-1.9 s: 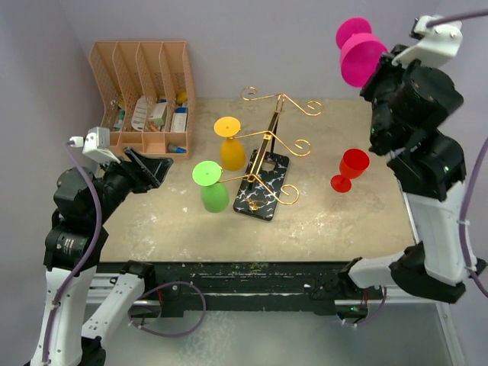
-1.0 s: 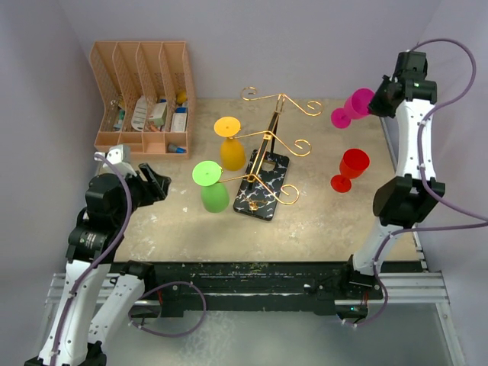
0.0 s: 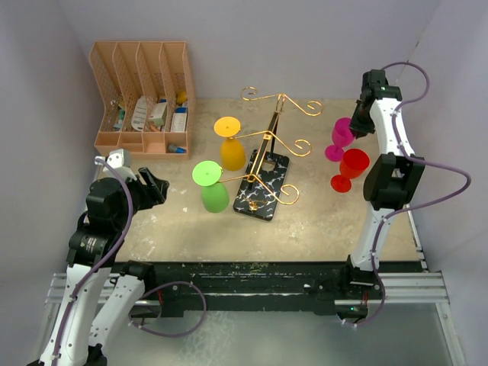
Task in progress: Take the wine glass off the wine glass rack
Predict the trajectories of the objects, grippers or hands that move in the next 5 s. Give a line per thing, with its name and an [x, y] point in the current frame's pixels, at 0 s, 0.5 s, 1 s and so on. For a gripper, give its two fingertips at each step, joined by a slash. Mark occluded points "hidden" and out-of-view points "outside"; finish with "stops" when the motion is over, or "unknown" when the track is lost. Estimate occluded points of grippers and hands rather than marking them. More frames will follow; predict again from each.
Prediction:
robot's left gripper: [150, 185]/[167, 182] [150, 185]/[167, 182] [150, 185]/[168, 182] [154, 185]/[171, 183] [160, 184]/[176, 183] stops
robot's right gripper: [356, 137]/[357, 137] [357, 133]/[362, 134] [327, 93]/[346, 98] [229, 138]/[238, 137] [214, 157]/[223, 155] [209, 163]/[218, 161] [206, 166]/[214, 163] [203, 165]/[210, 163] [208, 169]/[216, 166] [210, 170]/[218, 167] [214, 165]/[223, 162]

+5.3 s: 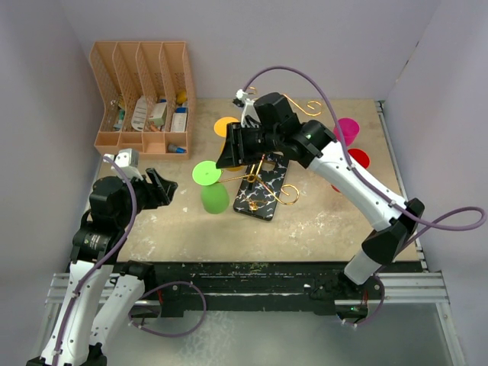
green wine glass: [212, 189] [212, 189] [213, 189] [214, 187] [213, 185] [209, 176] [205, 180] stops
robot's left gripper: [160, 184]/[176, 183] [160, 184]/[176, 183] [159, 184]/[176, 183] [159, 184]/[176, 183] [159, 184]/[176, 183] [162, 181]/[178, 180] [165, 169]/[181, 166] [168, 167]/[183, 164] stops
robot's right gripper: [217, 165]/[226, 164] [216, 172]/[224, 171] [213, 171]/[220, 170] [209, 170]/[217, 170] [208, 171]/[215, 170] [209, 170]/[216, 169] [203, 158]/[211, 157] [208, 153]/[218, 152] [208, 153]/[219, 152] [209, 155]/[222, 154] [209, 157]/[219, 156]

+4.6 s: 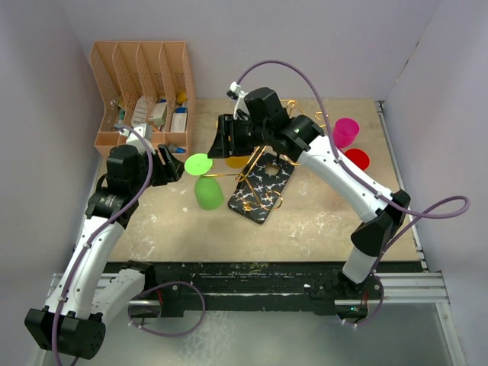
robot's left gripper: [170, 167]/[185, 164] [170, 167]/[185, 164] [173, 167]/[187, 165] [174, 168]/[189, 166] [175, 166]/[189, 164] [175, 166]/[189, 164] [176, 165]/[190, 163] [179, 165]/[193, 162] [182, 164]/[195, 162] stops
robot's right gripper: [209, 155]/[221, 154] [208, 157]/[219, 156] [206, 160]/[215, 159] [202, 158]/[211, 157] [199, 156]/[204, 155] [199, 159]/[204, 159] [204, 157]/[213, 155] [210, 158]/[220, 156] [210, 157]/[218, 156] [209, 159]/[217, 158] [207, 159]/[212, 158]

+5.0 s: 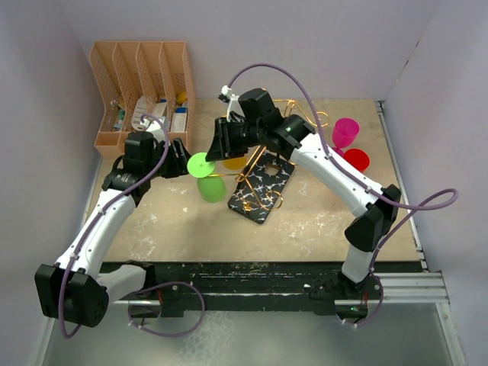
green wine glass: [208, 179] [210, 183] [210, 178] [214, 175] [224, 164] [224, 149] [207, 143] [197, 132] [236, 96] [313, 94] [281, 108]
robot's left gripper: [185, 165]/[198, 163] [187, 165]/[199, 163] [187, 165]/[200, 163] [177, 159]/[191, 156] [160, 152]/[177, 148] [156, 154]/[173, 150] [157, 156]/[173, 152] [151, 163]/[168, 159] [169, 158]/[184, 154] [214, 137]/[212, 126] [219, 146]/[214, 130]
robot's right gripper: [207, 159]/[212, 158] [206, 159]/[208, 159] [207, 162]/[207, 162] [209, 164]/[209, 164] [225, 149]/[225, 149] [221, 135]/[221, 135] [208, 126]/[208, 126] [201, 120]/[201, 120] [245, 96]/[245, 96] [305, 124]/[305, 124] [256, 143]/[256, 143]

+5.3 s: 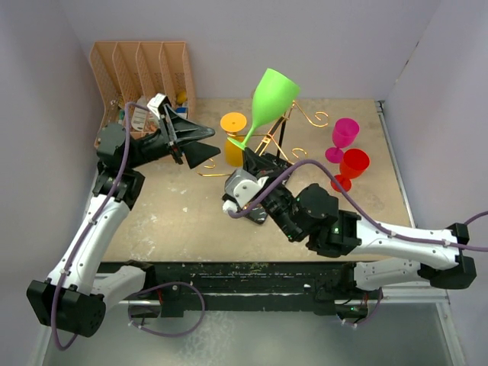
green wine glass: [267, 106] [254, 118] [249, 132] [232, 135] [233, 137] [235, 143] [239, 155] [240, 161] [266, 132] [342, 83] [388, 86]
robot's left gripper: [219, 148]/[213, 131] [219, 152]/[214, 136] [216, 148]/[215, 146] [217, 153]/[217, 153] [214, 147]/[214, 147] [212, 158]/[212, 158] [208, 160]/[208, 160] [205, 158]/[205, 158] [201, 155]/[205, 154] [178, 154]/[190, 154] [167, 167]/[182, 167]
robot's right gripper: [243, 148]/[243, 148] [225, 168]/[225, 168] [222, 171]/[222, 171] [226, 178]/[228, 175] [254, 182]/[264, 172] [296, 163]/[313, 154] [285, 137]/[306, 124] [251, 152]/[270, 138] [271, 134]/[271, 134] [360, 75]/[360, 75] [410, 93]/[410, 93]

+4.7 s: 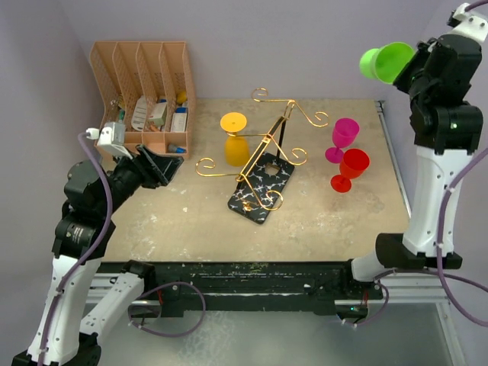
green wine glass: [389, 63] [388, 106] [378, 127] [371, 139] [369, 144] stops
robot's left gripper: [168, 156]/[182, 157] [166, 171]/[181, 171] [165, 178]/[180, 177] [165, 179]/[180, 179] [164, 179]/[180, 179] [163, 176]/[182, 175] [167, 142]/[185, 139] [172, 155]/[190, 152] [170, 173]/[187, 171] stops
robot's right gripper: [409, 68]/[409, 68] [408, 110]/[408, 110] [390, 138]/[390, 138] [387, 143]/[387, 143] [384, 146]/[386, 148] [388, 130]/[401, 138] [309, 77]/[318, 79] [257, 108]/[263, 110] [246, 115]/[253, 117] [242, 115]/[249, 116] [239, 120]/[240, 120]

